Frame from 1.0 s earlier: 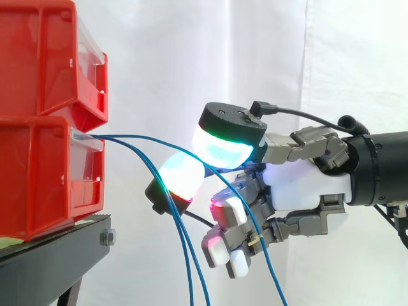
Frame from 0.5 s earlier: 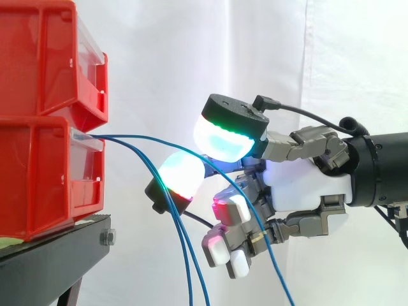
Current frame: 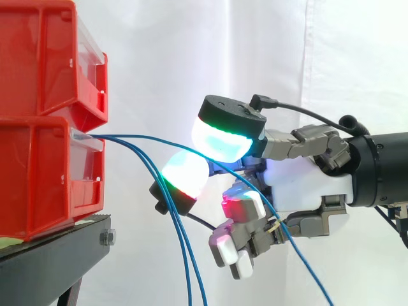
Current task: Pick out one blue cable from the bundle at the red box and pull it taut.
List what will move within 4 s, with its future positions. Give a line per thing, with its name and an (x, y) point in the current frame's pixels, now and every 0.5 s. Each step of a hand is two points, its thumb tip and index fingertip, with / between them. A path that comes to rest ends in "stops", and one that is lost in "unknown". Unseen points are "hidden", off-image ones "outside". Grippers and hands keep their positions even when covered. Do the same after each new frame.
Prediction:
blue cable: (238, 177) (255, 179) (259, 180) (254, 153) (249, 151) (248, 146) stops
blue cable: (169, 197) (170, 196) (171, 193) (192, 177) (200, 168) stops
blue cable: (164, 196) (163, 195) (159, 194) (175, 180) (184, 170) (181, 171) stops
five-fingered robot hand: (213, 151)/(195, 163) (217, 154)/(198, 165) (231, 159)/(211, 170) (282, 150)/(260, 161) (328, 162)/(307, 172) (329, 157)/(308, 167) stops

